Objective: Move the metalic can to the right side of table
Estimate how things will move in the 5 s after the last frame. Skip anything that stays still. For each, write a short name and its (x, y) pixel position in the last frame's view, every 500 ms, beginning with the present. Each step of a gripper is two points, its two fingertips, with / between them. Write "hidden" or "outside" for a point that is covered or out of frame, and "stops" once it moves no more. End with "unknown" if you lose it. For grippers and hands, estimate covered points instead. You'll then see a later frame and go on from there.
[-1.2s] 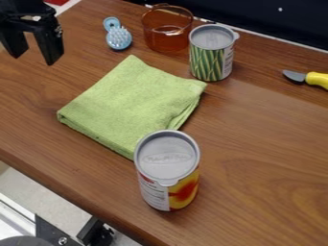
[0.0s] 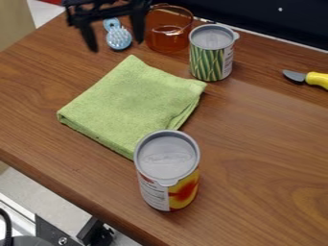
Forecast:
green bean can: (212, 52) (212, 52) (212, 52) (212, 52) (212, 52) (213, 53) (220, 61) (234, 76) (250, 86) (263, 93) (280, 104)
black gripper: (94, 50)/(139, 42) (128, 37)/(166, 24) (154, 25)/(186, 10) (176, 29)/(203, 10) (180, 36)/(208, 16) (183, 41)/(212, 22) (191, 52)/(219, 33) (202, 74)/(232, 52) (217, 83)/(247, 61) (228, 93)/(258, 71) (244, 103)/(274, 81)

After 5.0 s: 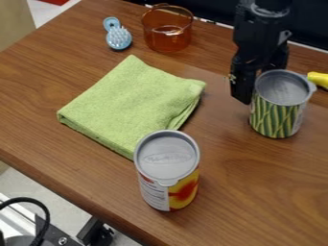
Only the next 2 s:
green bean can: (280, 104) (292, 110) (296, 115) stops
black gripper: (244, 103)/(274, 81) (255, 105)/(285, 82) (253, 93)/(284, 73) (210, 74)/(247, 59) (168, 55)/(209, 45)

